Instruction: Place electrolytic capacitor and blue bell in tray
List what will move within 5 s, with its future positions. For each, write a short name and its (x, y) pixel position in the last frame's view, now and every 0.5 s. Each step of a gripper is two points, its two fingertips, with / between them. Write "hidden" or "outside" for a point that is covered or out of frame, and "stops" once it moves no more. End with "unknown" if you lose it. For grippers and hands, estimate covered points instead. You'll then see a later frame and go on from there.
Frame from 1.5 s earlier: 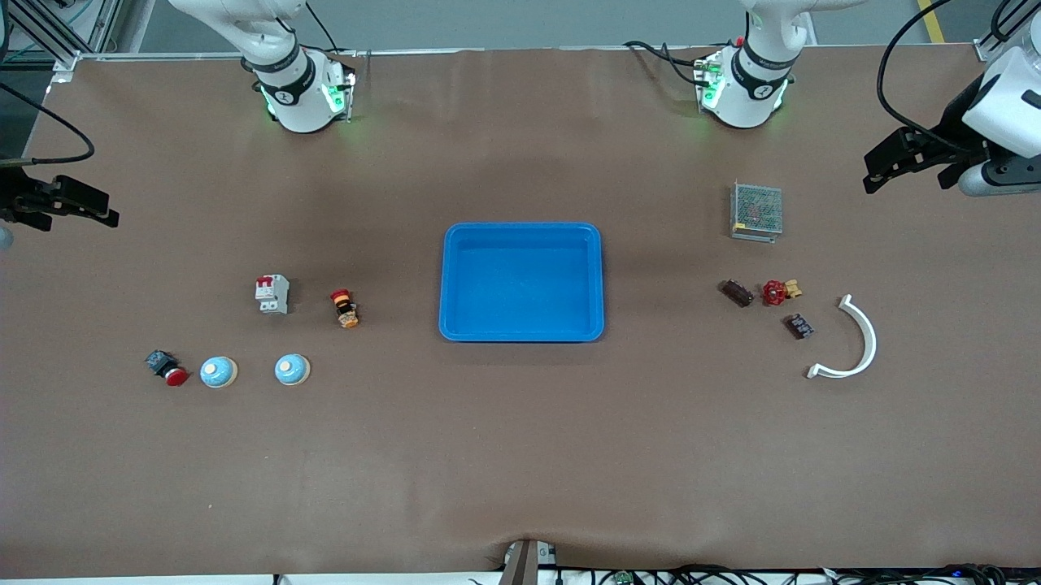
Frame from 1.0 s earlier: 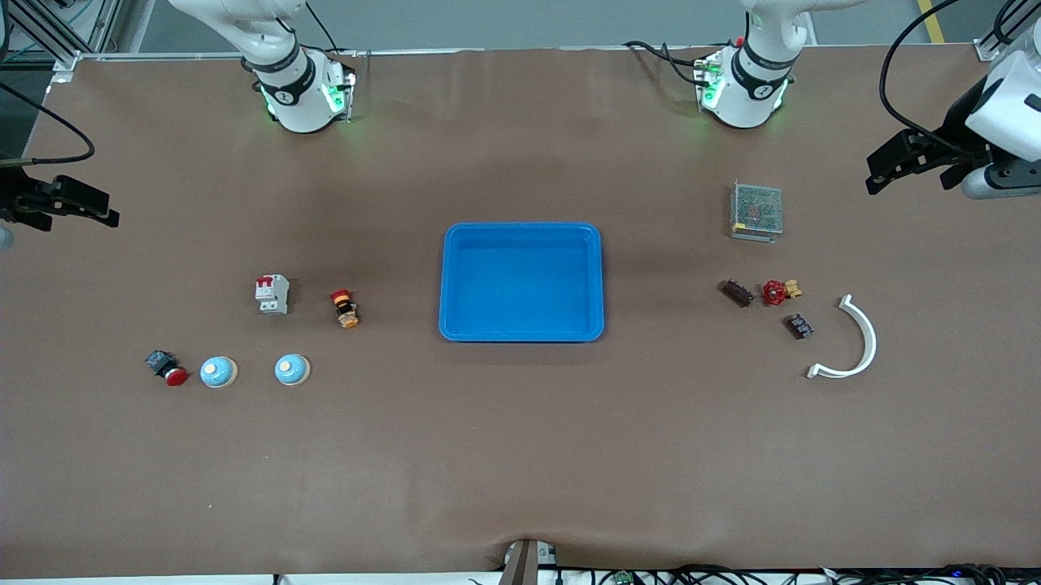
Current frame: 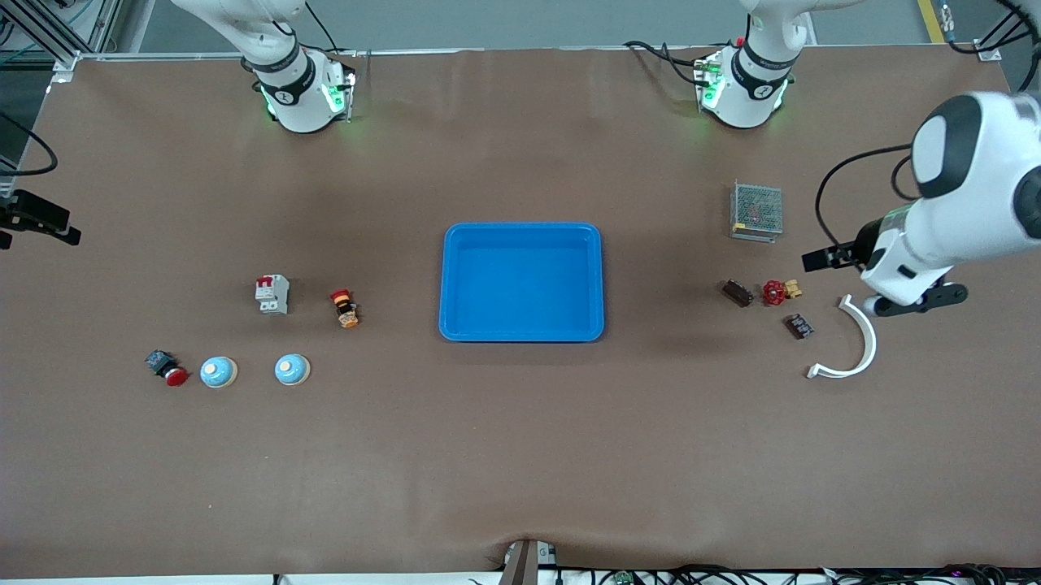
light blue bell: (218, 372) (218, 372) (218, 372) (218, 372) (218, 372) (218, 372) (218, 372) (214, 370) (207, 354) (300, 334) (385, 312)
dark brown electrolytic capacitor: (737, 292) (737, 292) (737, 292) (737, 292) (737, 292) (737, 294) (731, 301) (671, 305) (605, 285) (571, 270) (566, 273)
robot's left gripper: (808, 265)/(859, 255) (765, 288)/(808, 276) (739, 306)/(775, 285) (734, 308)/(758, 285) (731, 304)/(751, 283) (737, 298)/(747, 287) (734, 312)/(743, 301) (666, 314)/(676, 303) (601, 289)/(612, 278) (565, 272)/(577, 263) (558, 281)/(576, 266)
robot's right gripper: (14, 244)/(78, 240) (34, 284)/(94, 281) (86, 332)/(135, 335) (171, 361)/(214, 367) (188, 370)/(228, 377) (191, 373)/(231, 379) (200, 374)/(231, 379) (204, 372)/(232, 376) (177, 357)/(210, 363) (287, 334)/(319, 348) (368, 306)/(399, 322)

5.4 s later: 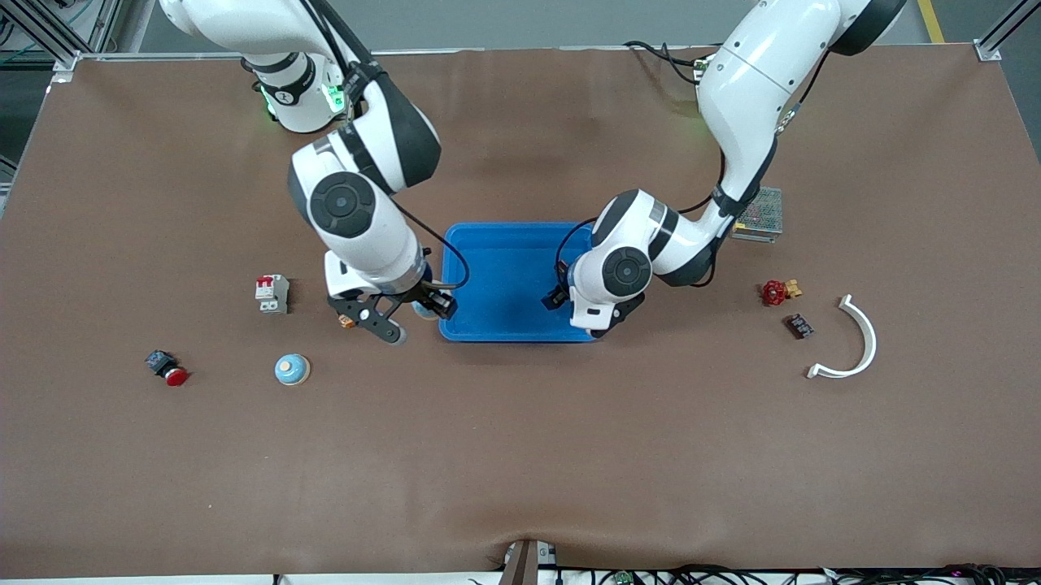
light blue bell: (429, 302) (455, 284) (477, 268) (480, 266) stops
short black electrolytic capacitor: (799, 327) (799, 327) (799, 327) (799, 327) (799, 327) (799, 327) (799, 327) (786, 333) (751, 341) (668, 336) (598, 323)
robot's left gripper: (551, 296)/(583, 270) (582, 319)/(612, 288) (654, 333)/(683, 298) (722, 336)/(752, 304) (760, 326)/(790, 300) (792, 327)/(817, 304) (791, 330)/(810, 312) (784, 333)/(795, 323) (740, 341)/(750, 330) (659, 331)/(668, 318) (590, 324)/(597, 310)
robot's right gripper: (416, 294)/(444, 311) (448, 273)/(475, 289) (464, 259)/(489, 274) (463, 249)/(487, 264) (469, 254)/(492, 268) (472, 255)/(495, 270) (473, 258)/(496, 272) (473, 257)/(496, 273) (469, 258)/(500, 281) (435, 281)/(473, 304) (316, 341)/(362, 350)

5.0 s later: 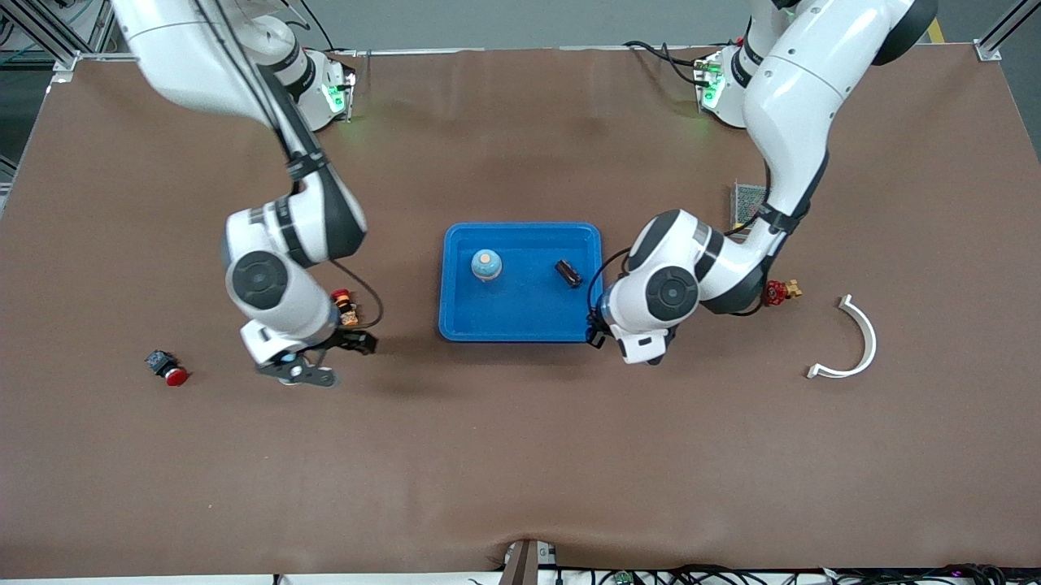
light blue bell: hidden (291, 369) (291, 369) (291, 369) (292, 367) (293, 364) (296, 361) (311, 356) (348, 348) (401, 326) (454, 304)
short black electrolytic capacitor: (599, 323) (575, 318) (565, 313) stops
robot's left gripper: (591, 324)/(598, 310) (559, 323)/(565, 309) (554, 318)/(559, 305) (558, 314)/(564, 299) (563, 335)/(578, 295) (620, 342)/(642, 300) (702, 338)/(738, 304) (783, 315)/(831, 292) (830, 280)/(889, 267) (851, 227)/(917, 221) (857, 213)/(923, 206)
robot's right gripper: (319, 340)/(365, 349) (265, 357)/(309, 369) (255, 375)/(299, 382) (260, 379)/(302, 384) (272, 371)/(312, 376) (274, 371)/(313, 375) (280, 359)/(309, 362) (292, 355)/(317, 366) (344, 343)/(359, 367) (412, 322)/(420, 350) (469, 287)/(473, 315)

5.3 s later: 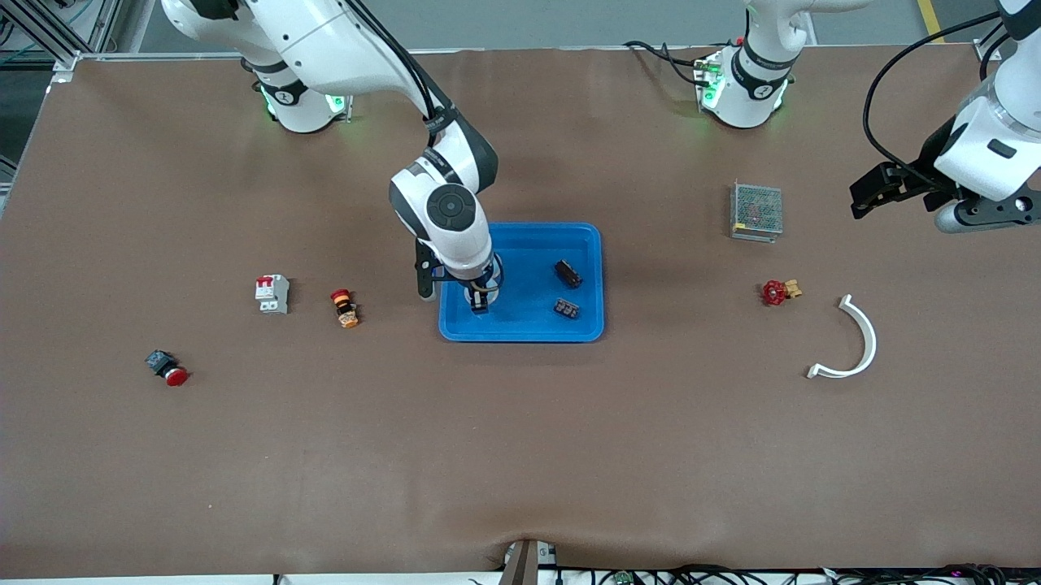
light blue bell: (483, 292) (483, 300) (485, 308) stops
robot's left gripper: (857, 213)/(923, 206) (862, 214)/(927, 206) (859, 213)/(924, 206) (860, 209)/(925, 203) (860, 207)/(926, 200) (861, 207)/(926, 200) (861, 207)/(926, 200) (861, 207)/(926, 200) (864, 206)/(930, 200) (891, 200)/(959, 194) (885, 197)/(954, 191)
robot's right gripper: (479, 278)/(482, 305) (480, 287)/(483, 314) (484, 294)/(487, 321) (484, 299)/(487, 325) (479, 295)/(487, 332) (483, 291)/(493, 330) (449, 298)/(467, 337) (364, 343)/(400, 369) (258, 368)/(300, 382) (199, 374)/(243, 380) (133, 384)/(181, 386)

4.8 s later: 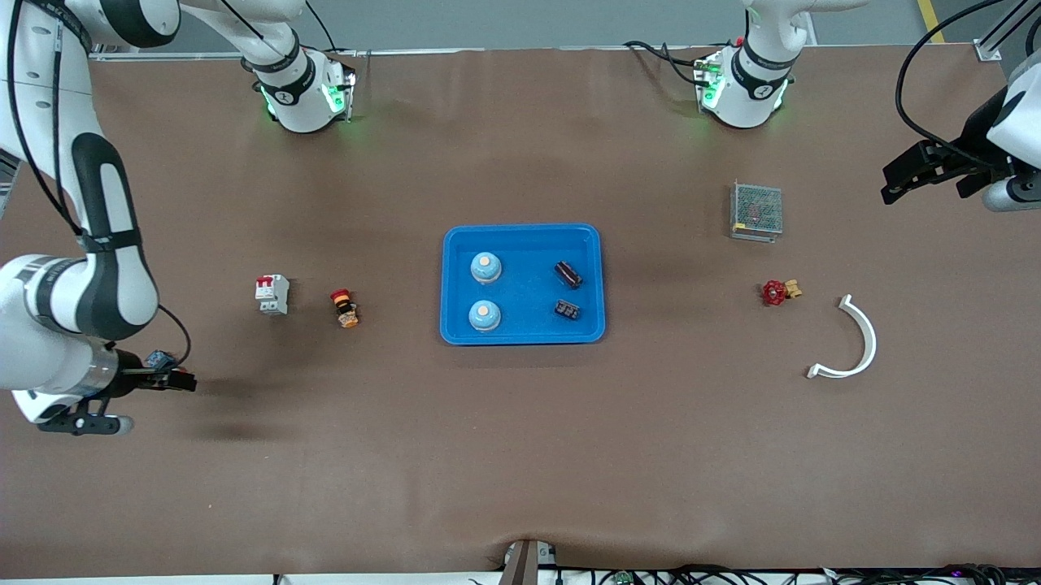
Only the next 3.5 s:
robot's right gripper: (145, 384)/(191, 386) (129, 386)/(177, 387) (93, 369)/(145, 371) (18, 308)/(81, 310) outside/(25, 227) outside/(41, 204) (27, 197)/(95, 202) (1, 202)/(72, 208)

